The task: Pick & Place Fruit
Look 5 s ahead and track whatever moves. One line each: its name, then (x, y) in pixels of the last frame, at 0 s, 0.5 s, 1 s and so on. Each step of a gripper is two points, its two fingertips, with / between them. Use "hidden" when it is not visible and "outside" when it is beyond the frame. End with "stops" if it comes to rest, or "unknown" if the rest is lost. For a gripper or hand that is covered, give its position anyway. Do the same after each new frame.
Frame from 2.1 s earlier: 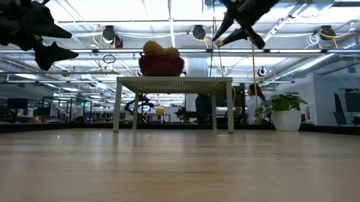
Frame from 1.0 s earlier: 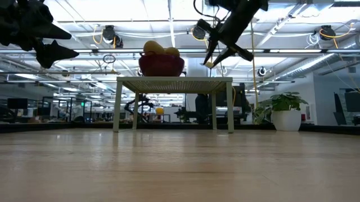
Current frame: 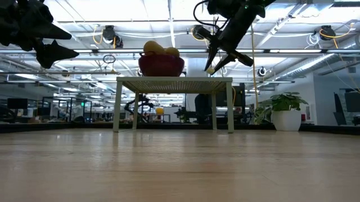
small pale yellow fruit piece: (210, 71) (209, 74) (208, 75) (208, 76) (208, 75) (208, 75) (207, 75) (205, 74) stops
robot's right gripper: (207, 72)/(211, 74) (202, 75)/(206, 78) (204, 76)/(208, 79) (205, 78)/(209, 80) (205, 78)/(210, 80) (204, 77)/(210, 81) (202, 76)/(207, 79) (202, 75)/(207, 79) (200, 74)/(205, 78) (206, 65)/(211, 68) (213, 52)/(213, 52)

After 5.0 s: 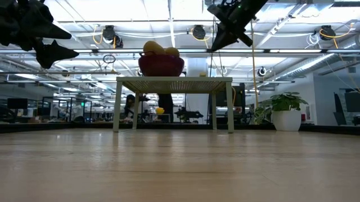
robot's left gripper: (79, 54)/(71, 37) (79, 54)/(71, 37) (79, 53)/(71, 37) (79, 52)/(70, 37) (82, 43)/(71, 30) stops
robot's right gripper: (213, 52)/(213, 52) (224, 45)/(224, 45) (245, 42)/(245, 42) (258, 44)/(258, 44) (264, 38)/(264, 38) (267, 51)/(267, 51) (277, 70)/(277, 70) (279, 81)/(279, 81) stops

